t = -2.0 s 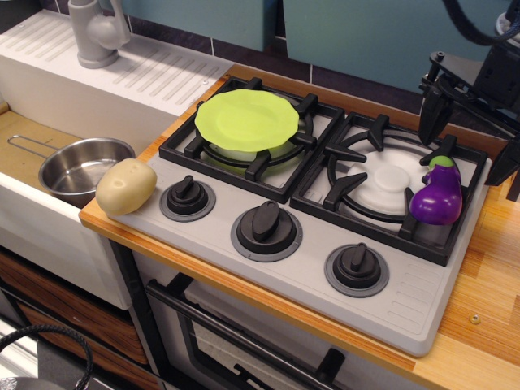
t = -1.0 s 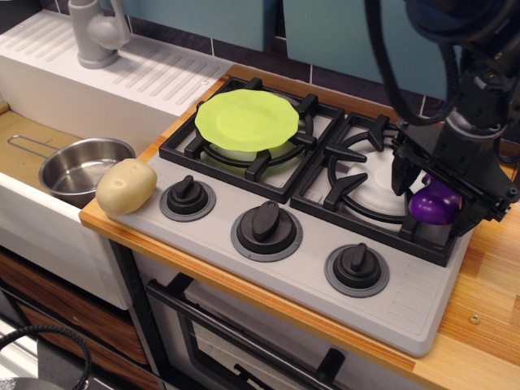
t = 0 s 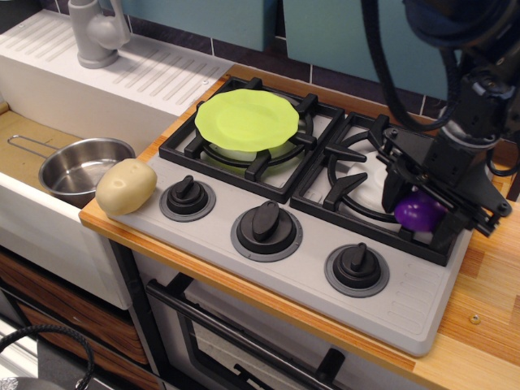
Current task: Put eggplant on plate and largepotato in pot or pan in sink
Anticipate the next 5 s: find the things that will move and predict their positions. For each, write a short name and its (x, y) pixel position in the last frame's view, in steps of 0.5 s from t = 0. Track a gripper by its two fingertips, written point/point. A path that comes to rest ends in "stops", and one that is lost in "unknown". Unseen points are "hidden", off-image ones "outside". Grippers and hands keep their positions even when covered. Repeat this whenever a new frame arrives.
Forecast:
purple toy eggplant: (426, 198) (437, 192) (402, 149) (341, 117) (295, 102) (294, 83) (272, 62) (269, 71) (277, 115) stops
black robot gripper: (388, 210)/(435, 246) (396, 204)/(443, 244) (364, 159)/(405, 194) (308, 128)/(341, 163) (265, 109)/(293, 145) (267, 91)/(289, 121) (246, 67)/(266, 97) (243, 75)/(261, 106) (238, 80)/(261, 116) (246, 85)/(272, 120) (250, 64)/(278, 101)

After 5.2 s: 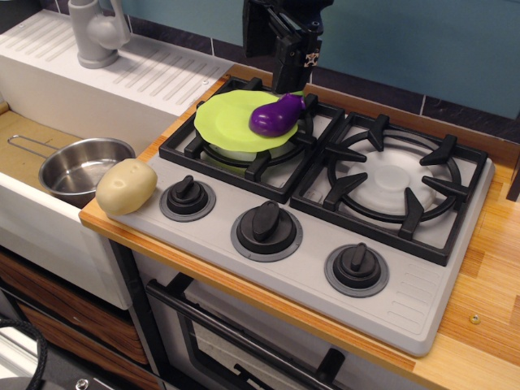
large beige potato: (126, 186) (126, 186) (126, 186) (126, 186) (126, 186) (126, 186) (126, 186) (125, 186) (123, 186) (117, 182) (102, 149)
black robot gripper: (251, 56)/(281, 93) (199, 54)/(224, 98) (133, 80)/(171, 118) (89, 107)/(136, 139) (79, 128)/(126, 158) (92, 139)/(136, 171) (94, 147)/(137, 178) (95, 162)/(138, 193) (97, 180)/(140, 210) (96, 184)/(136, 214) (82, 150)/(120, 181)

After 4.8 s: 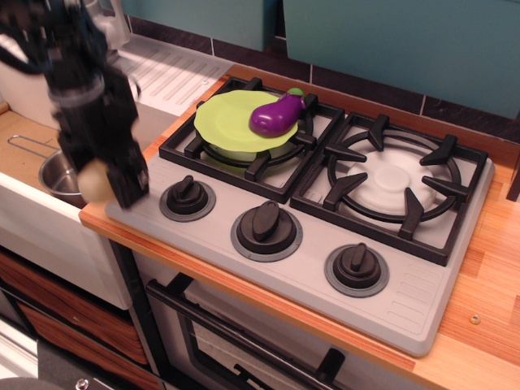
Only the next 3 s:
large beige potato: (106, 175) (94, 109) (94, 65) (93, 85) (89, 130) (86, 168) (91, 161)
black robot gripper: (86, 176)/(127, 208) (75, 110)/(111, 141) (75, 65)/(106, 96) (74, 85)/(106, 114) (72, 129)/(106, 155) (73, 139)/(105, 156) (66, 123)/(101, 142)

